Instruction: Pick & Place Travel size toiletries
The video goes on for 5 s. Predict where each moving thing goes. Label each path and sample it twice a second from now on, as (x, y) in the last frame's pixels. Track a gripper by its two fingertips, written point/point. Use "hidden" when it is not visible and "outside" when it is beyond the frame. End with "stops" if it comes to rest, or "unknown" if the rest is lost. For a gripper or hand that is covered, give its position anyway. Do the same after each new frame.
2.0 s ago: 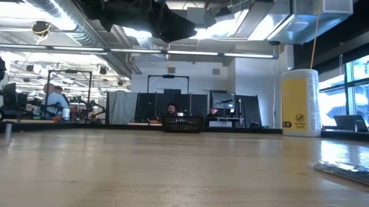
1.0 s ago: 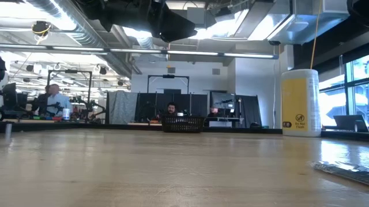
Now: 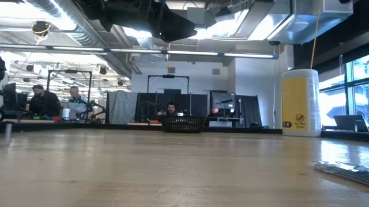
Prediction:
dark plastic-wrapped toiletry packet: (352, 173) (352, 173) (352, 173) (352, 173) (344, 173) (330, 173) (259, 153) (238, 144) (250, 143) stops
robot's left gripper: (197, 33)/(194, 26) (197, 34)/(195, 25) (196, 35)/(195, 23) (197, 33)/(195, 20) (197, 33)/(195, 20) (197, 33)/(195, 20) (195, 38)/(194, 25) (186, 55)/(183, 41) (186, 43)/(178, 25) (198, 46)/(190, 27) (189, 61)/(180, 42)
robot's right gripper: outside outside outside (330, 61)/(330, 61) (351, 143)/(350, 143) (303, 169)/(303, 169) (246, 152)/(246, 152) (246, 136)/(246, 136) (259, 107)/(259, 107) (252, 117)/(252, 117) (255, 135)/(255, 135)

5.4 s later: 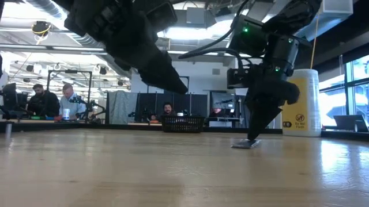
dark plastic-wrapped toiletry packet: (246, 144) (239, 143) (241, 142) hidden hidden hidden (248, 141) (244, 140) (221, 136) (197, 144) (197, 144)
robot's left gripper: (185, 91)/(176, 77) (192, 92)/(194, 82) (208, 85)/(216, 78) (233, 112)/(253, 124) (241, 132)/(259, 144) (233, 150)/(248, 157) (234, 152)/(238, 154) (233, 144)/(233, 144) (206, 128)/(206, 128) (183, 111)/(183, 111) (179, 116)/(179, 116)
robot's right gripper: (253, 143)/(253, 143) (252, 140)/(252, 140) (242, 89)/(242, 89) (241, 79)/(241, 79) (240, 78)/(240, 78) (241, 77)/(241, 77) (243, 76)/(243, 76) (245, 75)/(245, 75) (246, 75)/(246, 76) (264, 70)/(264, 70) (265, 101)/(264, 102)

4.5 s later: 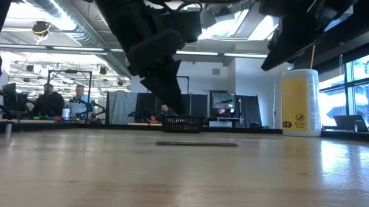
dark plastic-wrapped toiletry packet: (197, 144) (197, 144) (197, 144) (198, 144) (197, 144) (197, 144) (196, 145) (193, 146) stops
robot's left gripper: (183, 111)/(183, 111) (179, 116)/(179, 116) (175, 123)/(173, 126) (171, 134)/(169, 137) (170, 145)/(170, 147) (167, 145)/(167, 145) (164, 143)/(164, 143) (162, 141)/(162, 141) (164, 140)/(164, 140) (161, 140)/(160, 138) (165, 131)/(154, 121)
robot's right gripper: (264, 70)/(264, 70) (265, 101)/(264, 102) (259, 97)/(256, 98) (258, 97)/(256, 97) (255, 94)/(254, 95) (262, 95)/(261, 95) (241, 134)/(235, 132) (230, 145)/(225, 140) (223, 151)/(222, 150) (230, 147)/(230, 147) (236, 141)/(236, 141)

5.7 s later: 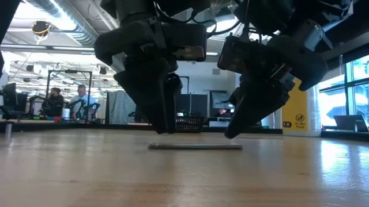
dark plastic-wrapped toiletry packet: (195, 147) (195, 147) (200, 147) (203, 148) (203, 149) (202, 149) stops
robot's left gripper: (171, 131)/(161, 129) (167, 130)/(157, 132) (168, 148)/(163, 152) (163, 153)/(163, 153) (160, 153)/(160, 153) (165, 144)/(164, 144) (170, 129)/(166, 126) (191, 84)/(190, 83) (150, 20)/(150, 20) (122, 22)/(122, 22) (124, 22)/(124, 21)
robot's right gripper: (227, 135)/(227, 135) (224, 131)/(222, 133) (233, 136)/(226, 139) (246, 139)/(234, 141) (245, 143)/(236, 142) (237, 115)/(233, 116) (240, 99)/(238, 99) (242, 88)/(242, 88) (263, 54)/(263, 54) (281, 48)/(281, 48) (279, 37)/(276, 40)

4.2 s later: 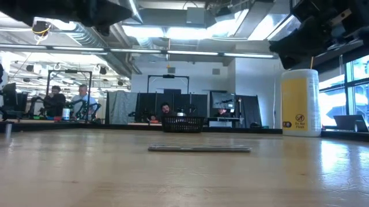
robot's left gripper: (134, 14)/(134, 13) (120, 22)/(120, 22) (124, 22)/(123, 21) (130, 30)/(129, 28) (148, 58)/(144, 53) (166, 88)/(160, 85) (181, 120)/(174, 119) (175, 140)/(169, 138) (172, 142)/(165, 139) (170, 143)/(163, 141) (169, 144)/(163, 141)
robot's right gripper: (270, 49)/(270, 49) (281, 41)/(281, 41) (279, 37)/(276, 41) (266, 42)/(263, 45) (260, 86)/(259, 87) (252, 113)/(251, 114) (246, 111)/(238, 115) (249, 123)/(238, 126) (247, 131)/(238, 132) (238, 136)/(236, 136) (233, 136)/(233, 136)

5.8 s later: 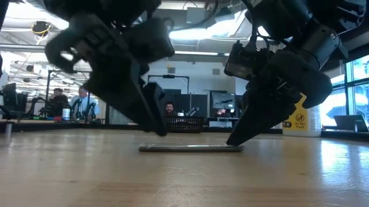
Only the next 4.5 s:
robot's left gripper: (164, 137)/(153, 133) (150, 134)/(131, 129) (145, 135)/(128, 139) (156, 145)/(144, 154) (155, 152)/(152, 158) (155, 153)/(153, 156) (156, 154)/(156, 154) (160, 146)/(160, 146) (162, 145)/(162, 145) (157, 143)/(157, 143)
robot's right gripper: (237, 155)/(237, 155) (237, 156)/(237, 156) (239, 157)/(239, 157) (238, 157)/(238, 157) (238, 157)/(238, 157) (238, 157)/(238, 157) (239, 157)/(239, 157) (243, 157)/(243, 157) (231, 133)/(229, 134) (234, 115)/(231, 115)

